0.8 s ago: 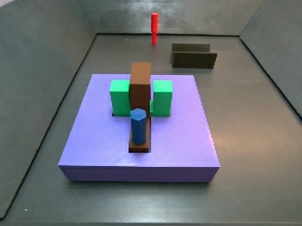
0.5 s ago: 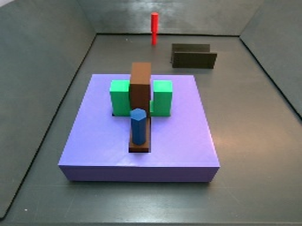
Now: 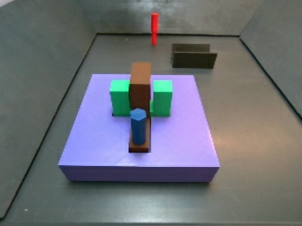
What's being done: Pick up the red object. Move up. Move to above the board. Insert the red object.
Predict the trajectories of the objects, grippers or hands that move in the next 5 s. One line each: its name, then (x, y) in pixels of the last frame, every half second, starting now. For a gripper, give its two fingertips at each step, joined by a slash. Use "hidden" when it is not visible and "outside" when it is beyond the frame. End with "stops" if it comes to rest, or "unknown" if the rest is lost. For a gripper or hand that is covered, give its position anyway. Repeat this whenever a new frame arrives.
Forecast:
red peg: (154, 29) (154, 29) (154, 29) (154, 29) (156, 29) (159, 27) (159, 21) (159, 14) (159, 8) hidden hidden
gripper: (166, 1)/outside (174, 8)/(148, 6) (170, 13)/(145, 11) (169, 24)/(145, 21) (163, 24)/(152, 23) (164, 24)/(153, 23) (164, 25)/(153, 24) (164, 19)/(153, 18) outside outside outside

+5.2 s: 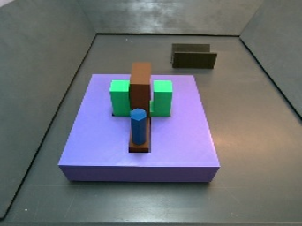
red peg: hidden hidden hidden (142, 7) (142, 23) (144, 38) (145, 49) (146, 55) (143, 58) (145, 68) (144, 72)
gripper: outside outside outside outside (153, 17)/(131, 15) (154, 33)/(133, 32) (154, 44)/(134, 43) (157, 50)/(138, 49) (151, 53)/(132, 52) (155, 66)/(137, 65) (153, 67)/(134, 66)

